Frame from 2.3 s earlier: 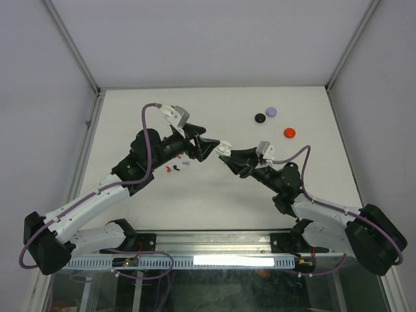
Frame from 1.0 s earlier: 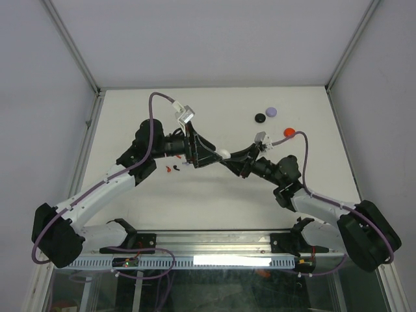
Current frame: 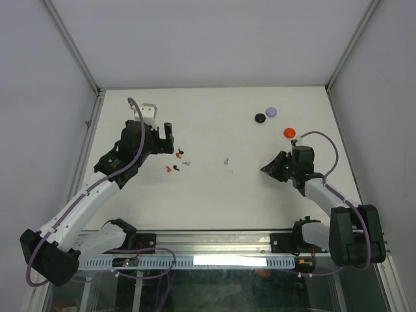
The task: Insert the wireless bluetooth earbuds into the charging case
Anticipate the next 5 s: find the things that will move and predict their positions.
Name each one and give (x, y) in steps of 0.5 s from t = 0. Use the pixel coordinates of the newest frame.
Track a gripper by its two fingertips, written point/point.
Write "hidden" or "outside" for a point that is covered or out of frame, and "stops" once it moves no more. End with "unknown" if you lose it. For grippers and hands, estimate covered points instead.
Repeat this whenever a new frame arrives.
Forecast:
red charging case: (289, 133) (289, 133) (289, 133) (289, 133) (286, 134) (281, 137) (255, 141) (222, 147) (210, 157) (201, 162) (198, 156)
robot's left gripper: (148, 136)/(173, 138) (145, 137)/(170, 139) (142, 137)/(167, 139) (143, 138)/(168, 140) (145, 139)/(169, 141) (147, 140)/(170, 142) (158, 144)/(179, 147) (177, 147)/(193, 149) (194, 152)/(202, 152) (201, 157)/(204, 157) (202, 159)/(204, 158)
robot's right gripper: (263, 170)/(265, 171) (269, 171)/(276, 176) (278, 146)/(291, 152) (286, 129)/(300, 135) (283, 130)/(296, 134) (280, 132)/(290, 134) (250, 139)/(259, 137) (220, 150)/(225, 141) (206, 164)/(206, 152) (201, 168)/(200, 155) (202, 168)/(200, 155)

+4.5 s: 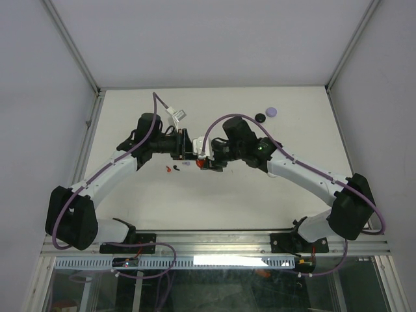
red charging case: (201, 162) (198, 155) (195, 148) (192, 141) (193, 134) (197, 135) (198, 139) (199, 145) (200, 152) (201, 157) (201, 156)
robot's left gripper: (201, 158)/(204, 157) (202, 159)/(204, 158) (198, 155)/(200, 155) (188, 139)/(190, 139) (188, 131)/(189, 132) (193, 132)/(193, 134) (192, 135)/(194, 138) (193, 137)/(198, 144) (200, 147)/(203, 153) (201, 153)/(203, 157) (199, 151)/(200, 155)
robot's right gripper: (201, 168)/(200, 155) (202, 168)/(200, 155) (208, 163)/(209, 142) (202, 154)/(210, 139) (195, 144)/(200, 134) (195, 140)/(197, 133) (197, 140)/(198, 138) (199, 147)/(200, 144) (201, 156)/(201, 153) (201, 163)/(201, 155) (201, 166)/(202, 155)

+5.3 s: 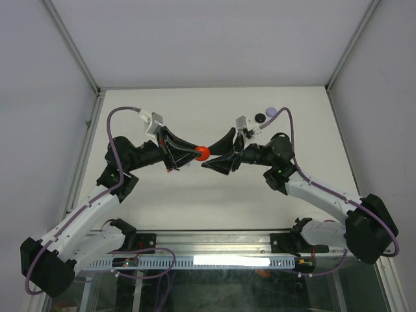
red charging case: (202, 153) (202, 153) (202, 154) (202, 155) (202, 159) (205, 163) (209, 165) (215, 165) (218, 163) stops
robot's left gripper: (200, 148)/(202, 152) (200, 149)/(201, 153) (200, 148)/(201, 152) (199, 148)/(201, 154) (197, 147)/(202, 154) (195, 143)/(202, 149) (181, 145)/(193, 148) (169, 159)/(184, 157) (159, 167)/(173, 165) (158, 172)/(172, 170) (150, 171)/(161, 168)
robot's right gripper: (201, 163)/(202, 151) (199, 160)/(199, 152) (199, 160)/(199, 154) (199, 161)/(199, 156) (199, 165)/(200, 160) (201, 170)/(201, 164) (206, 179)/(206, 174) (214, 171)/(216, 166) stops

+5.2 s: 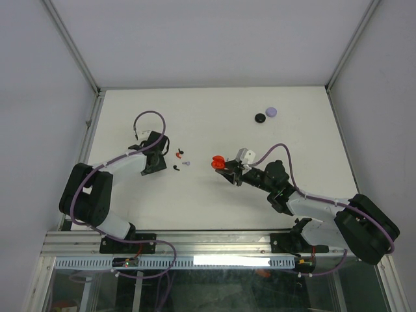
red earbud: hidden hidden (153, 166) hidden (153, 166) (154, 166) (154, 166) (154, 167) (154, 167) (157, 166) (164, 161)
robot's left gripper: (148, 172)/(159, 168) (154, 168)/(159, 167) (149, 168)/(156, 166) (145, 167)/(156, 164) (150, 162)/(161, 160) (158, 163)/(166, 161) (155, 162)/(165, 160) (148, 167)/(157, 165) (150, 166)/(156, 164) (154, 165)/(157, 164) (165, 156)/(168, 155)

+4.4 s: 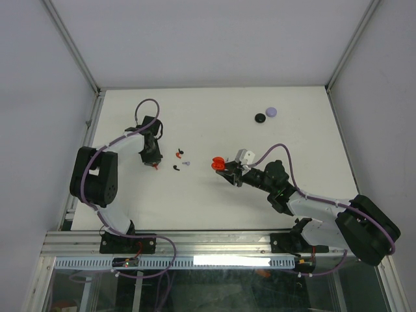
red charging case: (218, 163) (216, 166) (216, 162) (217, 154) (217, 151) stops
red earbud: (155, 166) (164, 161) hidden (202, 150) hidden hidden hidden hidden hidden hidden hidden
robot's left gripper: (154, 165)/(157, 164) (162, 159)/(165, 158) (180, 143)/(183, 143) (204, 143)/(207, 145) (213, 145)/(216, 147) (219, 147)/(221, 149) (218, 147)/(220, 149) (217, 145)/(219, 147) (217, 146)/(220, 148) (218, 149)/(221, 151) (217, 148)/(226, 156)
robot's right gripper: (216, 170)/(218, 165) (214, 172)/(216, 168) (214, 168)/(216, 164) (213, 160)/(216, 155) stops

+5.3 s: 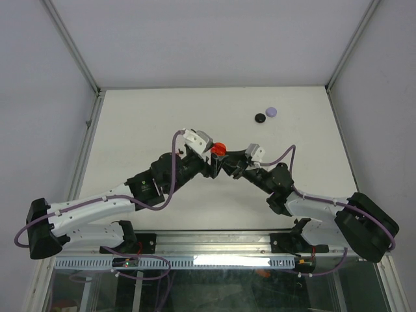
red charging case: (218, 150) (220, 151) (224, 153) (226, 154) (226, 154) (226, 154) (226, 155) (225, 154) (224, 152) hidden hidden
robot's left gripper: (214, 144)/(228, 155) (198, 139)/(213, 146) (171, 146)/(184, 145) (171, 153)/(179, 152) (173, 154)/(179, 154) (175, 154)/(179, 154) (178, 156)/(181, 156) (192, 143)/(196, 144) (202, 135)/(206, 137) (219, 145)/(222, 147) (220, 147)/(223, 149)
robot's right gripper: (214, 155)/(217, 151) (216, 156)/(219, 152) (221, 158)/(224, 154) stops

